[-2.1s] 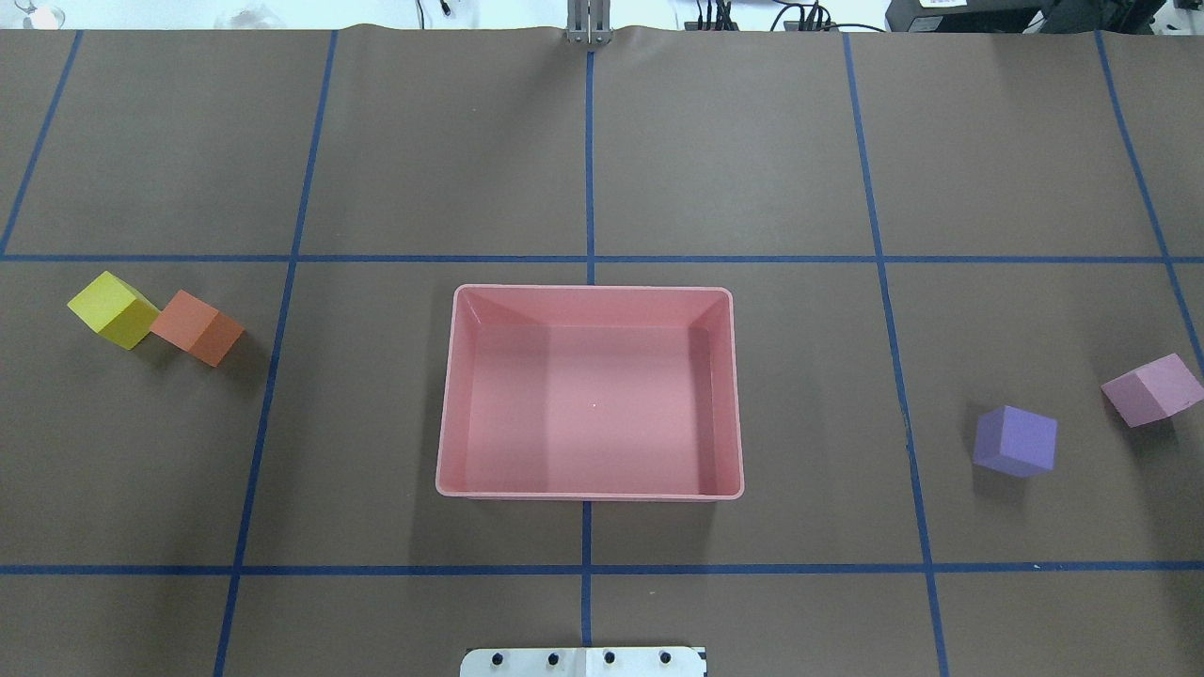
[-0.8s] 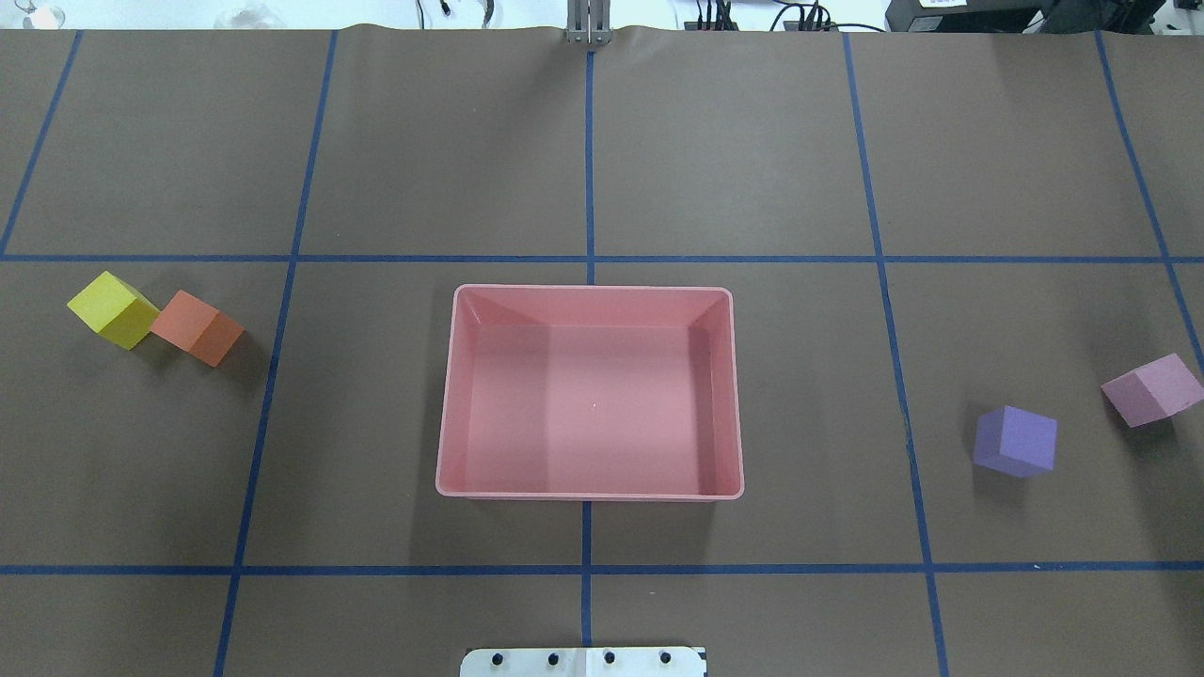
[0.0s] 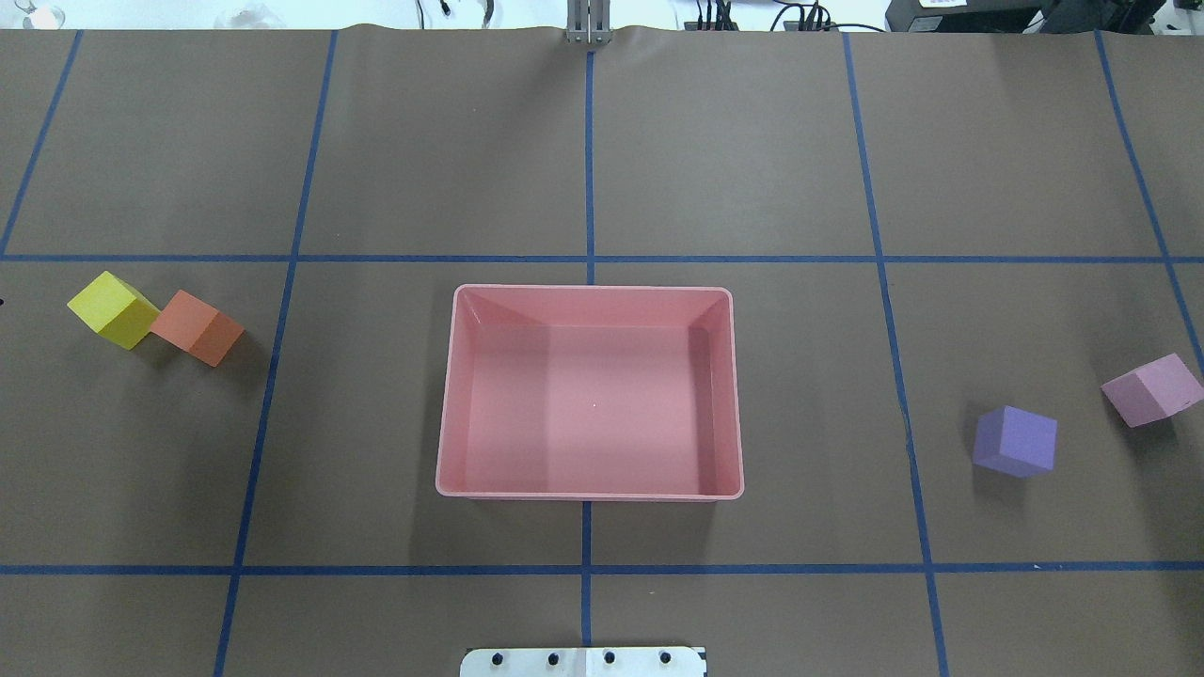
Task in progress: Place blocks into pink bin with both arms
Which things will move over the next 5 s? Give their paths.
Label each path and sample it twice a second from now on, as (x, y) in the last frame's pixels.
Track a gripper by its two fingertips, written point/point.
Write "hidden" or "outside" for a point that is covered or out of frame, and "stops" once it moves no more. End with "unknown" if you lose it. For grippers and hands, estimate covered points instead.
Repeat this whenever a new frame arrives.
yellow block: (115, 308) (115, 308) (115, 308) (116, 310) (123, 305) (133, 262) (247, 251) (386, 307) (507, 392) (555, 425) (556, 425)
robot's left gripper: outside (31, 300)/(81, 331) (60, 306)/(108, 336) (79, 294)/(127, 323) (99, 300)/(134, 323) (108, 263)/(137, 281) (189, 226)/(226, 232) (414, 312)/(458, 310) (486, 367)/(544, 367) (473, 369)/(547, 367) (467, 372)/(542, 371)
robot's right gripper: outside outside outside outside outside outside outside outside outside outside (1187, 347)/outside

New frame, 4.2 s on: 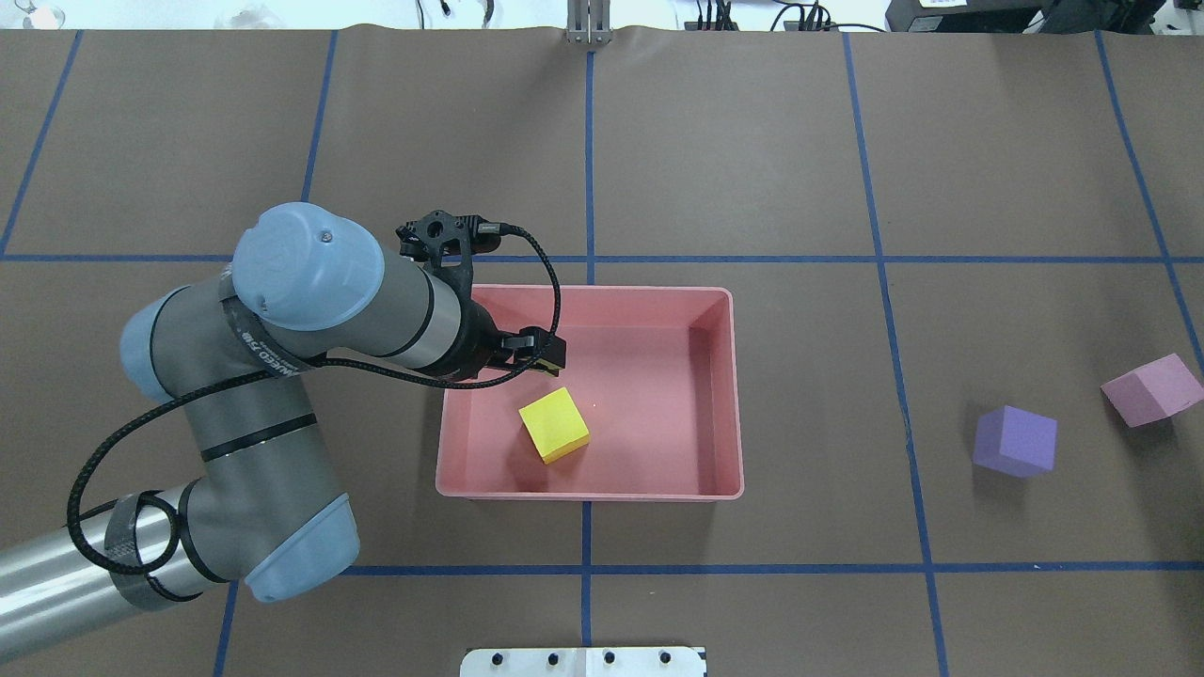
pink block: (1153, 389) (1153, 389) (1153, 389) (1153, 389) (1153, 389) (1153, 389) (1144, 387) (1116, 367) (1067, 347) (981, 344) (860, 350)
robot's left gripper: (480, 368)/(553, 367) (468, 372)/(543, 370) (467, 372)/(542, 371) (466, 373)/(541, 371) (466, 373)/(541, 371) (466, 373)/(540, 372) (456, 363)/(532, 361) (333, 302)/(411, 313) (216, 293)/(283, 324) (197, 297)/(259, 331) (178, 292)/(236, 327)
robot's right gripper: outside outside (1163, 361)/outside (1154, 377)/outside (1147, 391)/outside (1133, 404)/(1193, 383) (1127, 406)/(1172, 390) (1095, 379)/(1135, 371) (1049, 346)/(1089, 348) (967, 350)/(1008, 360) (857, 341)/(903, 356)

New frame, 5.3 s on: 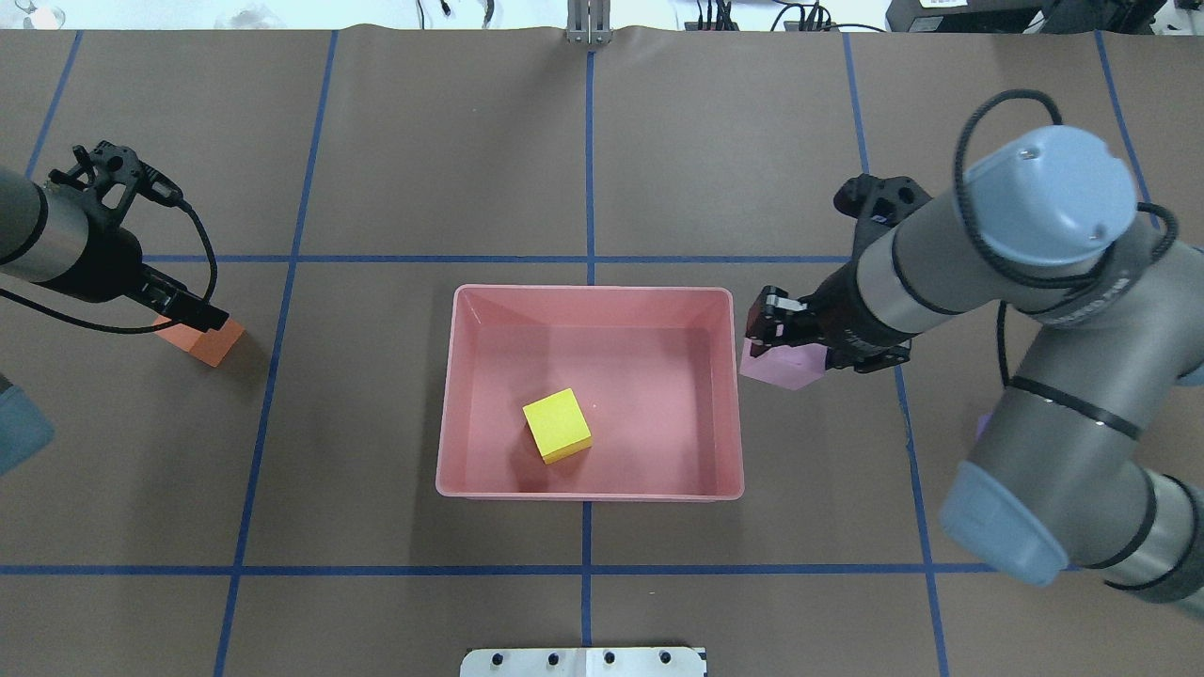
orange block: (198, 329) (198, 329) (198, 329) (198, 329) (198, 329) (198, 329) (198, 329) (199, 328) (209, 322) (276, 316) (405, 323)
pink block: (785, 354) (748, 386) (711, 419) (681, 446) stops
robot's left gripper: (165, 285)/(222, 321) (154, 274)/(207, 312) (150, 275)/(201, 311) (145, 277)/(199, 310) (152, 280)/(207, 310) (162, 296)/(215, 324) (170, 311)/(223, 339) (173, 310)/(225, 338) (199, 314)/(235, 334) (248, 293)/(290, 311) (400, 317)/(450, 325)
robot's right gripper: (757, 350)/(809, 366) (643, 378)/(696, 395) (623, 368)/(702, 393) (664, 339)/(745, 360) (679, 336)/(760, 357) (682, 337)/(763, 358) (695, 337)/(776, 352) (762, 294)/(844, 302) (886, 277)/(967, 271) (967, 315)/(1040, 302) (989, 331)/(1061, 322)

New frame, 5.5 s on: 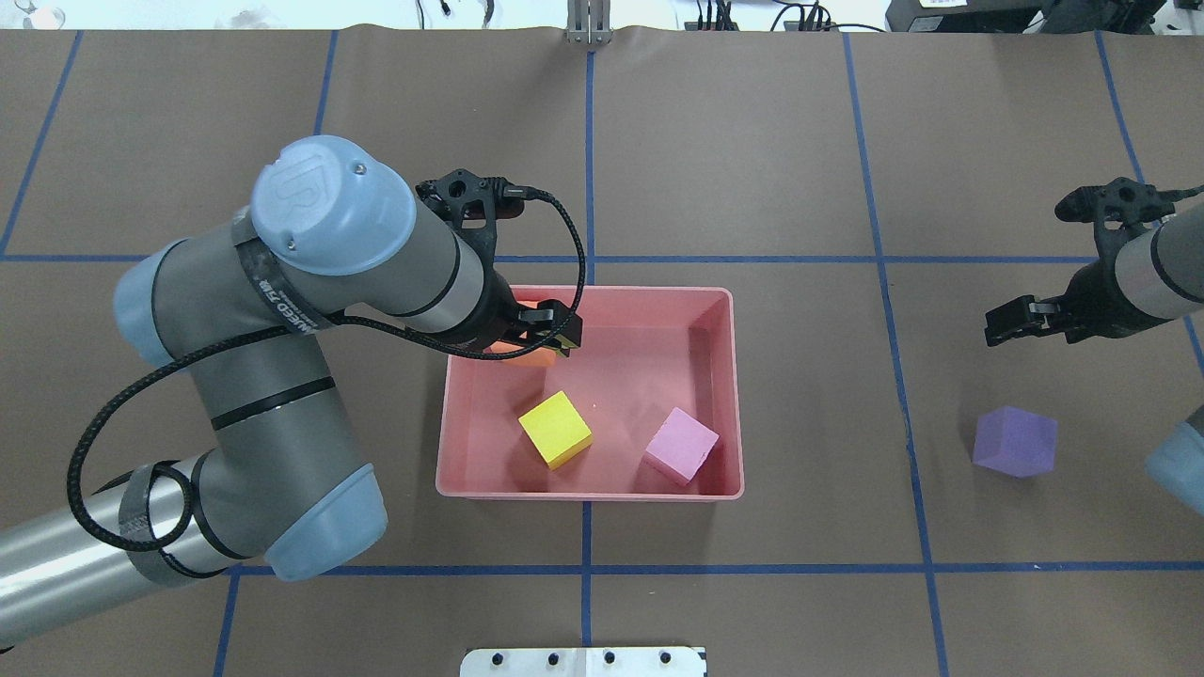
orange block: (517, 340) (509, 361) stops
purple block: (1016, 442) (1016, 442) (1016, 442) (1012, 442) (1011, 442) (1009, 440) (1000, 429) (944, 383) (806, 328) (697, 330) (673, 347)
robot's left gripper: (484, 345)/(563, 347) (504, 350)/(584, 347) (504, 353)/(584, 351) (504, 358)/(584, 355) (503, 358)/(582, 356) (503, 359)/(582, 358) (476, 345)/(555, 351) (322, 308)/(393, 332) (170, 272)/(230, 311) (106, 261)/(162, 305) (96, 257)/(153, 301)
robot's right gripper: (988, 339)/(1061, 337) (971, 381)/(1042, 397) (990, 416)/(1064, 435) (974, 430)/(1047, 452) (973, 436)/(1047, 457) (974, 439)/(1044, 456) (975, 431)/(1023, 444) (915, 382)/(960, 397) (779, 322)/(826, 339) (671, 325)/(729, 346) (692, 327)/(775, 351)

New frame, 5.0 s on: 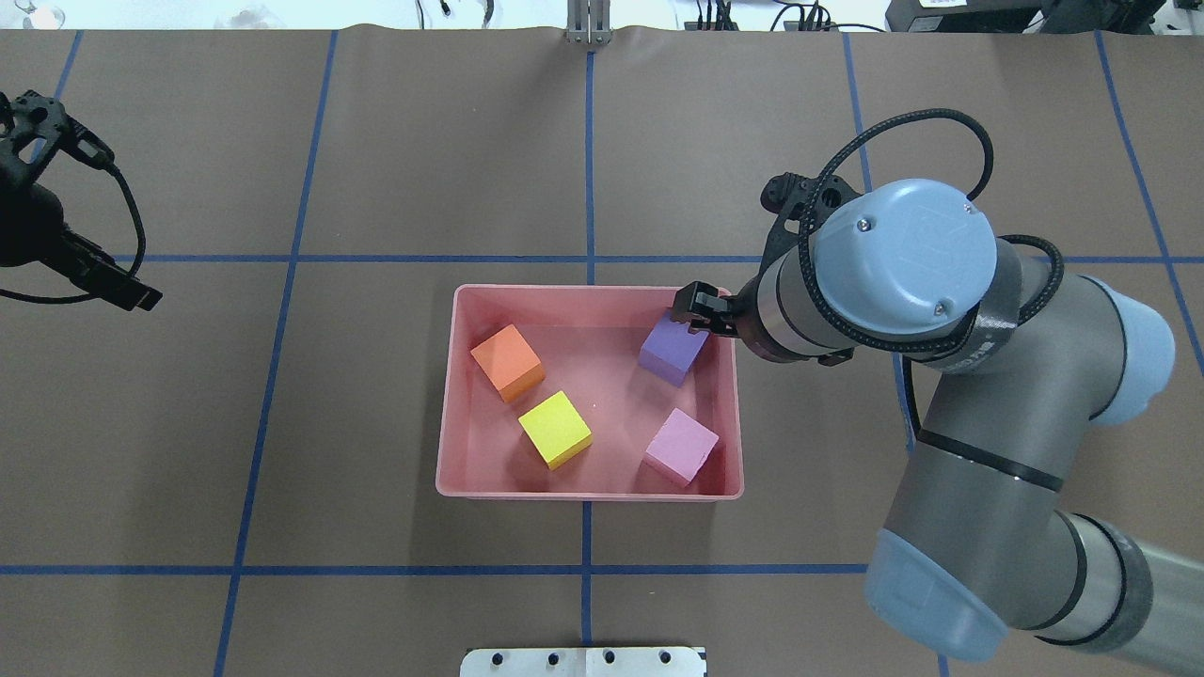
robot's left gripper: (93, 256)/(150, 300) outside/(37, 273) outside outside outside stops
robot's right gripper: (698, 324)/(781, 347) (820, 263)/(907, 270) (1071, 220)/(1159, 205) outside outside outside outside stops

